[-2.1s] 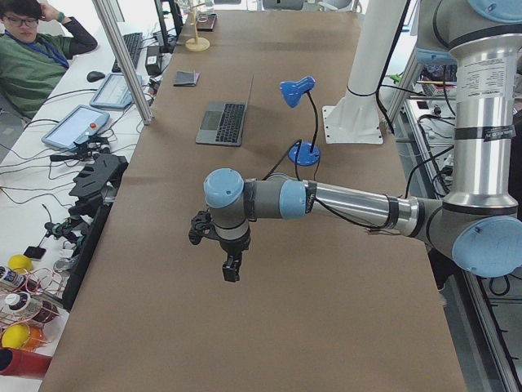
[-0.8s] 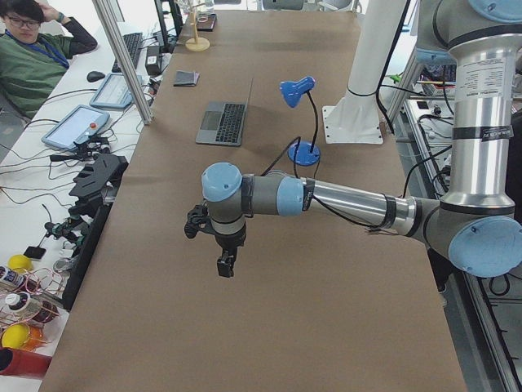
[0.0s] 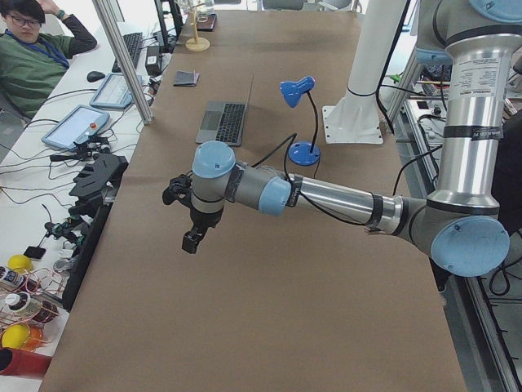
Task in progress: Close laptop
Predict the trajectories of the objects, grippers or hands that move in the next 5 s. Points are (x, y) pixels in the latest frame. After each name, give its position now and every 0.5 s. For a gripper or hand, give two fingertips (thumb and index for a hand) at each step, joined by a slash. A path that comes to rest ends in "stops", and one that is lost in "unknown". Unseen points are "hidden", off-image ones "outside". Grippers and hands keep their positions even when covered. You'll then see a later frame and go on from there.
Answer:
seated person's hand: (39, 9)/(33, 1) (43, 18)/(38, 9) (42, 22)/(37, 12) (40, 18)/(36, 8) (40, 10)/(35, 1) (42, 16)/(37, 7) (44, 21)/(39, 12) (42, 18)/(37, 9) (40, 15)/(34, 5) (38, 13)/(32, 3) (38, 20)/(33, 10)
robot's left gripper: (192, 250)/(211, 227) (186, 240)/(206, 219) (194, 217)/(213, 197) (208, 190)/(222, 170) (225, 163)/(235, 143) (241, 134)/(242, 132) (254, 121)/(254, 121) (263, 114)/(263, 114) (263, 113)/(263, 113) (261, 113)/(261, 113) (254, 109)/(254, 109)
robot's right gripper: outside (269, 1)/outside (269, 7)/(265, 3) (265, 15)/(263, 13) (265, 26)/(264, 26) (267, 33)/(267, 33) (271, 47)/(271, 47) (273, 66)/(273, 66) (270, 76)/(270, 76) (262, 77)/(262, 77) (253, 75)/(253, 75)

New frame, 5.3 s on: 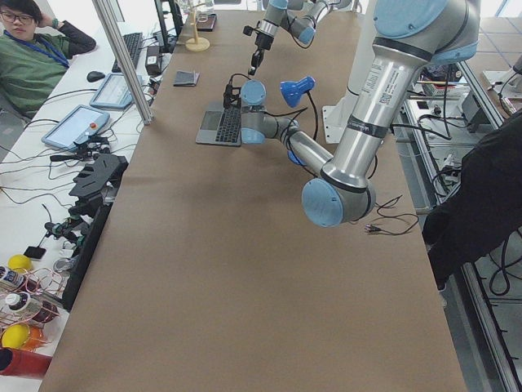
seated person's hand: (38, 24)/(34, 15) (42, 25)/(37, 17) (42, 19)/(37, 10) (41, 11)/(36, 2) (44, 17)/(39, 9) (47, 24)/(42, 15) (48, 16)/(42, 10) (48, 4)/(41, 1) (40, 20)/(35, 10) stops
robot's left gripper: (249, 108)/(249, 108) (237, 108)/(237, 108) (228, 108)/(228, 108) (218, 112)/(218, 112) (207, 124)/(207, 124) (202, 133)/(202, 133) (203, 130)/(203, 130) (206, 120)/(206, 120) (205, 129)/(206, 125) (193, 173)/(205, 154) (185, 224)/(203, 203)
robot's right gripper: (252, 75)/(252, 75) (249, 76)/(249, 76) (241, 79)/(241, 79) (230, 83)/(230, 83) (225, 88)/(225, 88) (222, 94)/(222, 94) (220, 95)/(220, 95) (220, 83)/(220, 83) (222, 62)/(224, 59) (236, 37)/(237, 30) (255, 20)/(255, 13)

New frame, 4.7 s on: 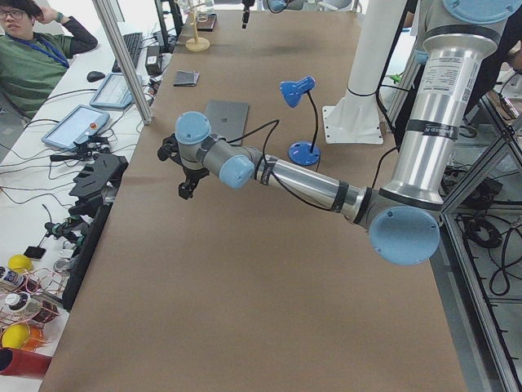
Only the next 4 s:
seated person's hand: (38, 19)/(34, 8) (40, 21)/(36, 11) (42, 22)/(37, 13) (41, 22)/(36, 12) (40, 19)/(35, 10) (57, 6)/(52, 2) (56, 5)/(51, 1) (47, 9)/(42, 3) (40, 12)/(35, 5)
robot's left gripper: (190, 196)/(205, 176) (189, 244)/(207, 222) (215, 277)/(229, 250) (227, 286)/(240, 259) (231, 287)/(244, 259) stops
robot's right gripper: (247, 28)/(247, 21) (260, 11)/(260, 3) (273, 6)/outside (279, 8)/outside stops

